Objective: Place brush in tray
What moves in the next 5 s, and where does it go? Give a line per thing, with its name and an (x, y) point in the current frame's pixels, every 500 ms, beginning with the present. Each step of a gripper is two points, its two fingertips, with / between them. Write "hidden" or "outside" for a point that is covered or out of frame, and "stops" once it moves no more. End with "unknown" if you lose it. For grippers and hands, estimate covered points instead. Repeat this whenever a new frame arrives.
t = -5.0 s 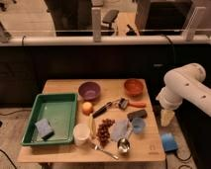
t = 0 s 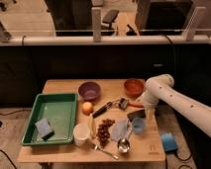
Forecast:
black rectangular block: (137, 115) (137, 114) (138, 114) (138, 113) (138, 113) (138, 112) (138, 111) (139, 111) (139, 110) (138, 110) (136, 110)
robot's right gripper: (146, 119)/(133, 102) (145, 120)/(133, 103) (145, 120)/(132, 104) (145, 120)/(132, 104) (145, 120)/(132, 104) (143, 118)/(134, 107) (141, 111)/(139, 109) (141, 108)/(140, 107) (142, 107)/(141, 105) (144, 110)/(137, 103) (146, 114)/(132, 100)

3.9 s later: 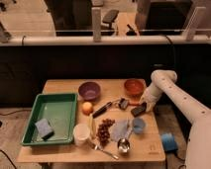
robot's right gripper: (142, 107)/(140, 106) (144, 109)/(138, 103) (146, 114)/(132, 100) (145, 114)/(130, 100) (141, 113)/(126, 99) (135, 111)/(119, 98) (128, 109)/(113, 96) (124, 109)/(110, 95) (119, 110)/(106, 96) (116, 109)/(109, 101) (114, 105)/(113, 104)

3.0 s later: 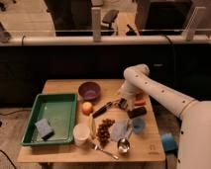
black-handled dish brush: (111, 107) (111, 107) (112, 107) (113, 107) (114, 106) (115, 106) (116, 107) (116, 105) (115, 104) (114, 104) (112, 104)
robot's right gripper: (128, 109)/(113, 96) (124, 109)/(110, 95) (119, 110)/(106, 96) (116, 109)/(109, 101) (114, 105)/(113, 104) (114, 104)/(114, 103) (115, 103)/(114, 103) (115, 101)/(114, 100) (115, 99)/(114, 98) (114, 97)/(113, 96) (111, 99)/(110, 98)

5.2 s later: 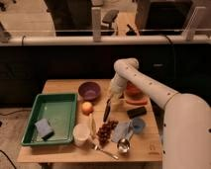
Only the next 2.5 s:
black-handled dish brush: (112, 104) (110, 105) (111, 106) (110, 105) (108, 101) (101, 98)
robot's right gripper: (110, 99)/(109, 99) (108, 101)/(107, 100) (110, 101)/(109, 100) (110, 101)/(109, 100) (105, 97)/(104, 97) (96, 95)/(95, 95)

